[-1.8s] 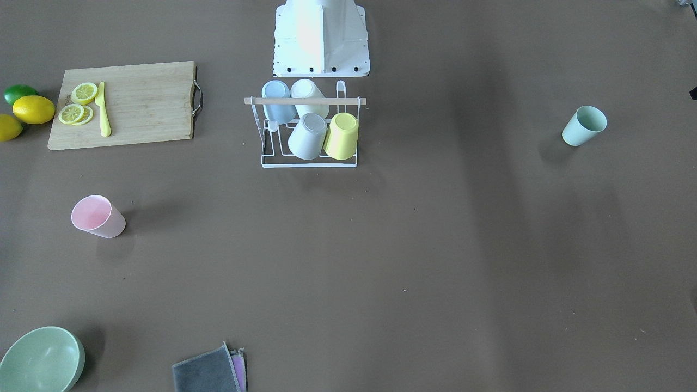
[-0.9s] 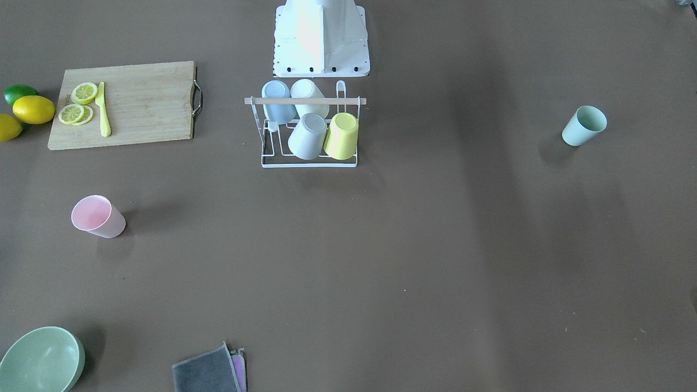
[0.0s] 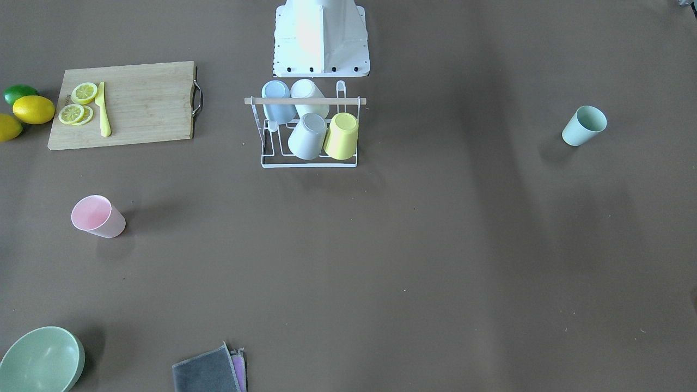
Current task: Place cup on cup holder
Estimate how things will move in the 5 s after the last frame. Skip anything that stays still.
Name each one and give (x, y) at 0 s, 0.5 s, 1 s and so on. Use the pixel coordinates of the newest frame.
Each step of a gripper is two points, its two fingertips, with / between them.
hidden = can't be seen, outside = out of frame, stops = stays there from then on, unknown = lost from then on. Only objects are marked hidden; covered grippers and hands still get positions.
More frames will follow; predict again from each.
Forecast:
robot's left gripper: outside outside outside outside outside/(671, 121) (685, 130)/(633, 121) (621, 128)/(580, 112) (582, 130)/(554, 107) (573, 132)/(552, 106) (574, 135)/(555, 108) (583, 133)/(565, 107)
robot's right gripper: outside outside outside outside outside outside outside outside (3, 182)/outside (47, 189)/outside (89, 200)/(36, 217)

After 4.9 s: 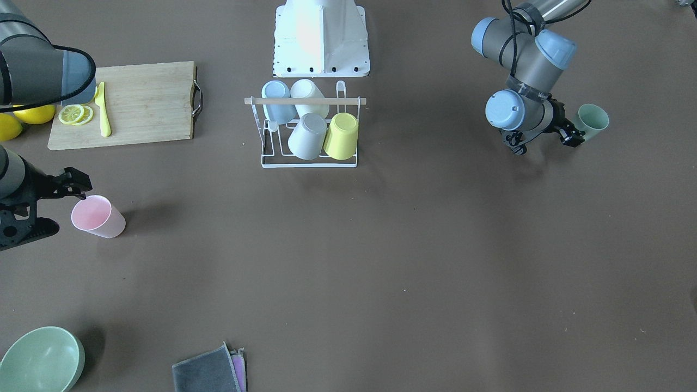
mint green cup: (588, 122) (591, 118) (594, 115) (597, 115) (600, 114) (603, 113) (618, 119) (642, 130) (662, 142) (659, 157) (654, 169)
robot's left gripper: (581, 134)/(562, 107) (589, 132)/(571, 106) (598, 130)/(581, 104) (604, 131)/(587, 104) (606, 132)/(589, 106) (611, 131)/(594, 105) (613, 128)/(599, 108) (635, 135)/(621, 114) (671, 158)/(654, 136) (673, 181)/(651, 159) (671, 187)/(643, 167)
robot's right gripper: (81, 196)/(28, 211) (118, 207)/(68, 227) (129, 196)/(84, 219) (134, 205)/(94, 234) (131, 210)/(98, 245) (136, 205)/(107, 239) (134, 204)/(108, 240) (132, 202)/(109, 238) (125, 204)/(104, 241) (125, 202)/(106, 239) (115, 202)/(99, 241)

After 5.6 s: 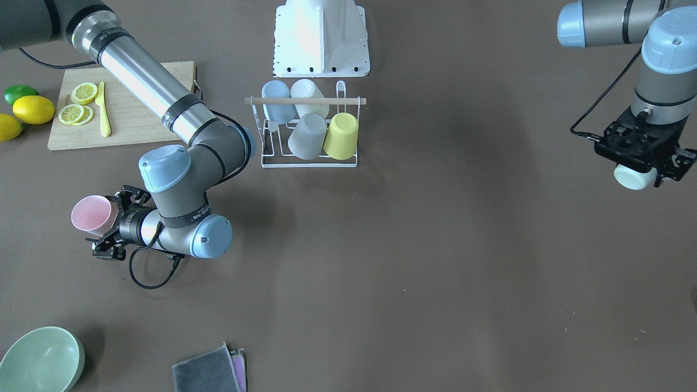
mint green cup: (639, 171) (628, 174) (617, 177) (597, 161) (562, 128) (500, 90) (437, 52) (399, 46) (369, 52) (340, 57) (338, 68)
pink cup: (98, 217) (95, 216) (92, 215) (90, 213) (94, 211) (116, 212) (138, 214) (151, 225) (160, 239) (168, 253) (158, 263)
robot's left gripper: (659, 184)/(624, 168) (642, 187)/(607, 171) (631, 202)/(596, 184) (596, 189)/(565, 167) (565, 154)/(537, 130) (491, 104)/(473, 81) (425, 63)/(413, 40) (379, 50)/(371, 27) (343, 60)/(336, 36) (328, 73)/(322, 49) (327, 83)/(321, 60)
robot's right gripper: (108, 201)/(91, 239) (105, 200)/(89, 237) (101, 203)/(88, 232) (89, 198)/(75, 227) (102, 196)/(82, 226) (124, 210)/(105, 243) (144, 198)/(130, 235) (162, 187)/(148, 227) (168, 206)/(149, 246) (180, 235)/(155, 273) (165, 249)/(141, 287)

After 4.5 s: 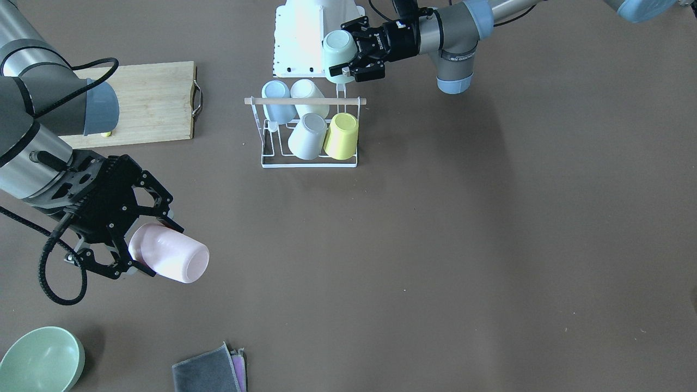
mint green cup: (340, 57) (338, 67) (336, 72) (335, 73) (335, 73) (337, 80) (341, 98) stops
pink cup: (169, 253) (158, 262) (161, 251) (188, 225) (229, 196) (248, 171) (253, 154) (270, 125) stops
robot's left gripper: (328, 72)/(322, 49) (327, 82)/(321, 59) (325, 88)/(319, 65) (324, 88)/(318, 65) (324, 88)/(318, 65) (326, 90)/(319, 65) (329, 92)/(321, 61) (329, 90)/(321, 59) (338, 93)/(326, 60) (360, 104)/(343, 69) (431, 152)/(407, 116)
robot's right gripper: (180, 234)/(155, 273) (166, 249)/(141, 287) (172, 237)/(152, 274) (188, 215)/(169, 252) (241, 186)/(225, 219) (256, 156)/(242, 187) (264, 142)/(251, 172) (279, 114)/(269, 142) stops

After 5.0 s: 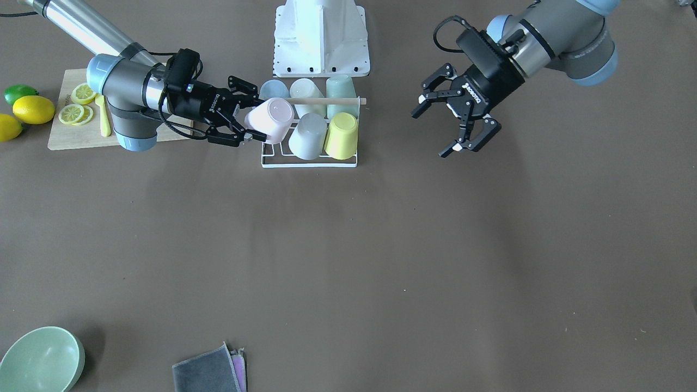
pink cup: (269, 120) (268, 120) (269, 122) (272, 129) (274, 135) stops
robot's left gripper: (434, 154)/(410, 118) (512, 190)/(481, 161) (570, 193)/(532, 172) (614, 179)/(570, 167) (668, 166)/(621, 161) outside/(677, 128) outside outside stops
robot's right gripper: (277, 110)/(268, 137) (276, 109)/(267, 136) (274, 108)/(263, 138) (268, 106)/(255, 142) (226, 121)/(214, 159) (154, 140)/(141, 181) (70, 169)/(41, 206) outside outside outside outside

